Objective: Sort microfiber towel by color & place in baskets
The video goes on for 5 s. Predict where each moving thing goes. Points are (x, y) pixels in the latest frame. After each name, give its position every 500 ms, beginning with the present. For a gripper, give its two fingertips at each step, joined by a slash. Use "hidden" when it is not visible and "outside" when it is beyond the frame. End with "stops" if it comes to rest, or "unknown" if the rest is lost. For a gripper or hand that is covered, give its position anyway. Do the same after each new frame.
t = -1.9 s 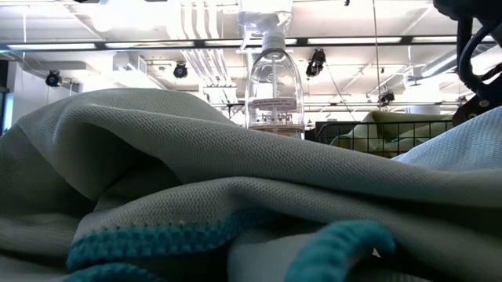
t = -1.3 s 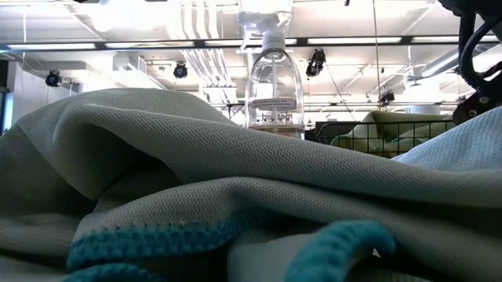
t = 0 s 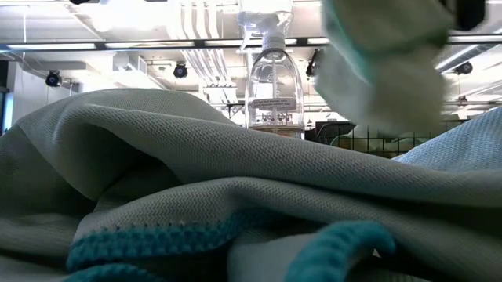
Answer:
pale green microfiber towel: (384, 59) hidden hidden hidden (362, 17) (359, 23) (368, 31) (370, 52) (367, 88) (367, 99) (354, 117)
robot's right gripper: outside outside outside outside outside outside (363, 6)/(364, 5) (366, 30)/(368, 29) (367, 64)/(369, 63) (364, 69)/(371, 68) (361, 73)/(372, 71)

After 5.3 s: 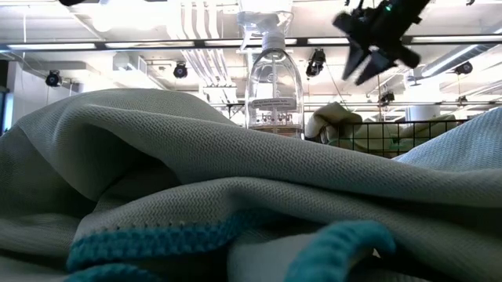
robot's left gripper: outside outside outside outside outside outside outside outside (124, 70)/(103, 37) (161, 119)/(135, 91) (176, 167)/(150, 146)
robot's right gripper: (344, 77)/(355, 82) (302, 10)/(306, 24) outside outside outside/(403, 1) outside/(381, 2) outside outside outside outside outside

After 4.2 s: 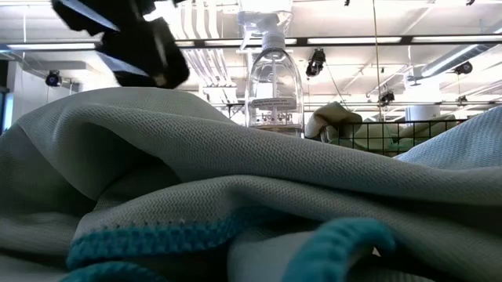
grey-blue towel with teal trim: (239, 200) (243, 203) (247, 206) (250, 209) (241, 200) (224, 180) (202, 111) (181, 56) (202, 23) (162, 23) (124, 25)
robot's left gripper: (159, 69)/(137, 35) (162, 147)/(134, 124) (175, 183)/(149, 165) (160, 194)/(151, 188) (148, 191)/(148, 191) (136, 111)/(135, 111) outside outside outside outside outside

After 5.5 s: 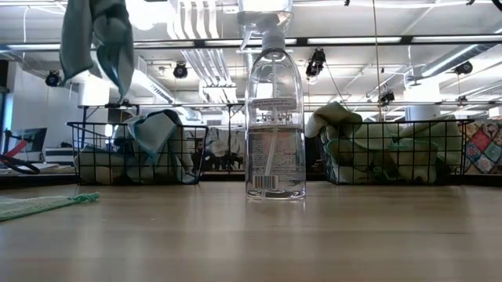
grey-blue towel with teal trim: (99, 41) (100, 49) (105, 45) (105, 39) (98, 46) (95, 52) (90, 51) (88, 51) (88, 52) (91, 53) (92, 55)
robot's left gripper: outside (99, 1)/(99, 1) outside outside outside (97, 0)/outside outside outside outside outside (101, 3)/outside

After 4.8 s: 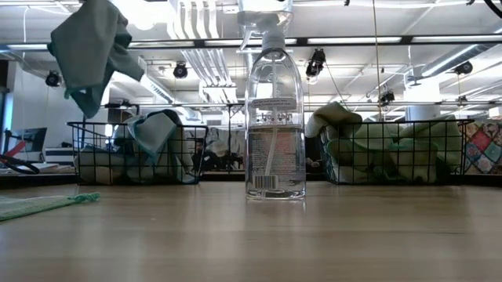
grey-blue towel with teal trim: (93, 53) (91, 58) (88, 62) (92, 56) (98, 49) (104, 41) (123, 67) (132, 110) (134, 122) (137, 135) (137, 137)
robot's left gripper: outside (95, 13)/(96, 10) (95, 12)/(93, 13) (93, 11)/(93, 12) outside outside (130, 8)/(135, 8) (149, 57)/(154, 57) (145, 86)/(149, 85) (111, 51)/(113, 43) (81, 21)/(80, 5)

